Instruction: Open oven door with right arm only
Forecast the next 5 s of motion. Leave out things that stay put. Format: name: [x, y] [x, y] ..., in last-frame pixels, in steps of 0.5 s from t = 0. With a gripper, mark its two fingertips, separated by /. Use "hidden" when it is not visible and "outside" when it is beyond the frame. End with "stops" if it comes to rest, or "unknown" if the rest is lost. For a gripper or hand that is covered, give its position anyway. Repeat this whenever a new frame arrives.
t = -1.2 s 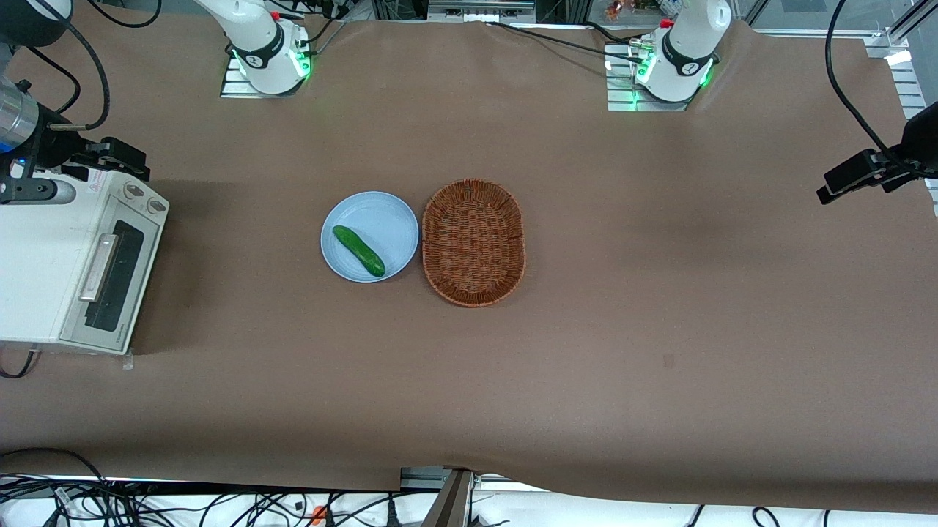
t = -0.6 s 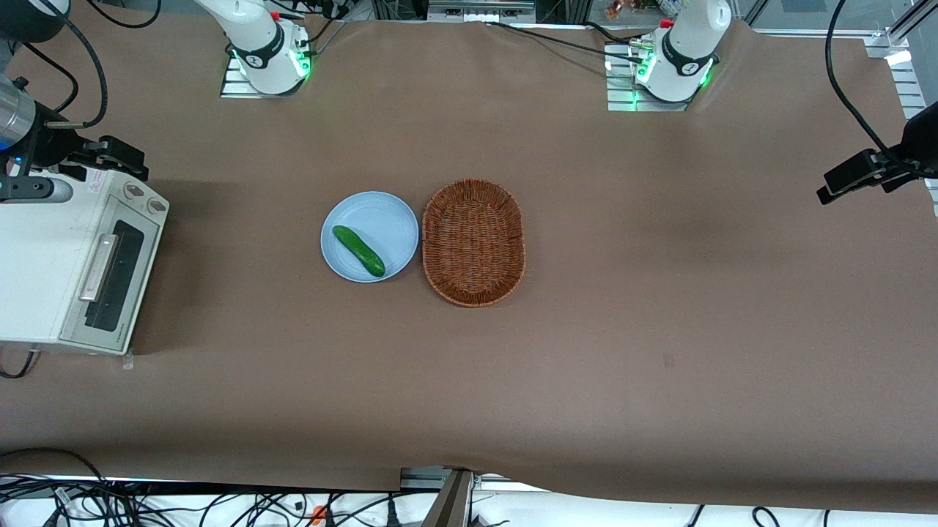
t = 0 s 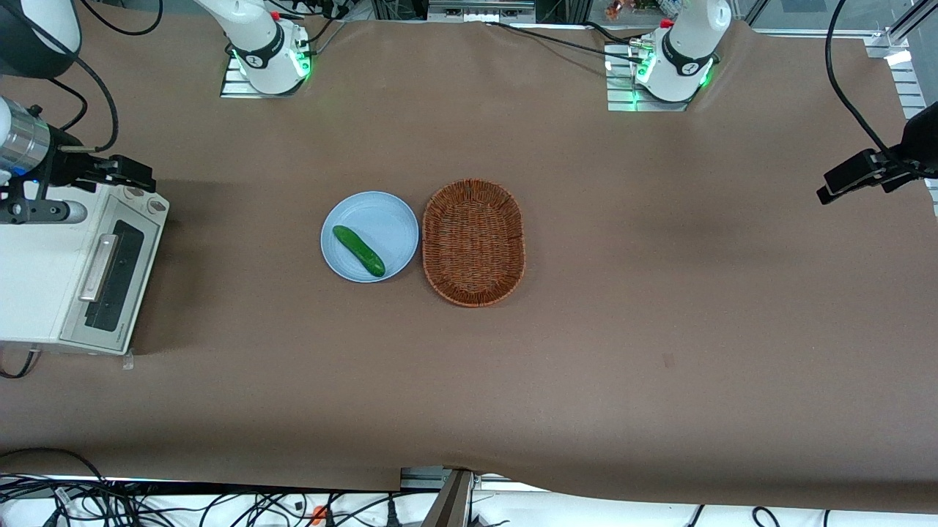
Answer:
toaster oven door: [113, 278] [113, 278] [113, 278] [113, 278] [113, 278] [113, 278] [113, 278] [117, 278] [132, 279] [160, 284] [176, 289]
gripper: [98, 187]/[151, 187] [112, 183]/[151, 183] [115, 177]/[116, 177] [110, 218]/[110, 218] [90, 251]/[91, 251] [94, 272]/[94, 272] [92, 274]/[92, 274] [97, 275]/[98, 275] [132, 281]/[133, 282] [185, 297]/[185, 298] [213, 307]/[213, 307]

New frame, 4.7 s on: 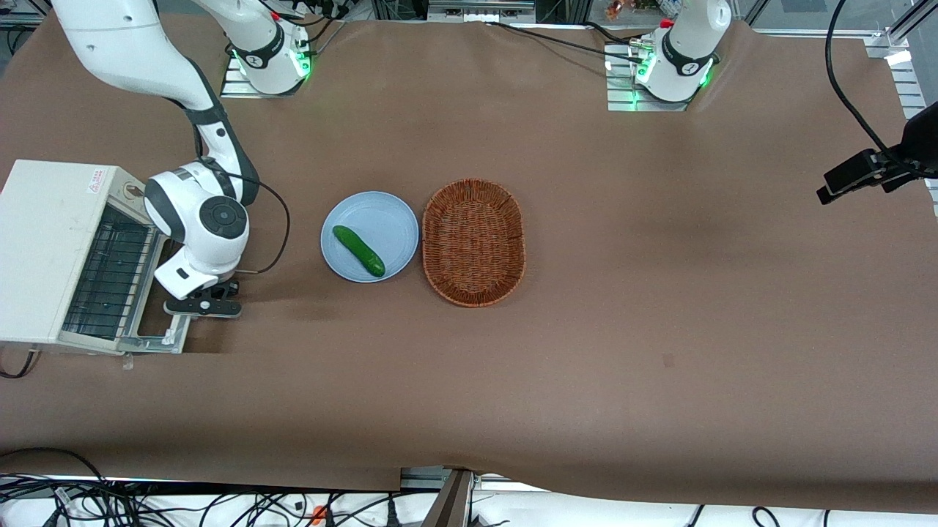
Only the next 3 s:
gripper: [198, 302]/[199, 302] [213, 307]/[214, 307] [216, 308]/[216, 308] [240, 300]/[240, 300] [236, 283]/[254, 287] [155, 227]/[204, 235] [81, 212]/[134, 215]

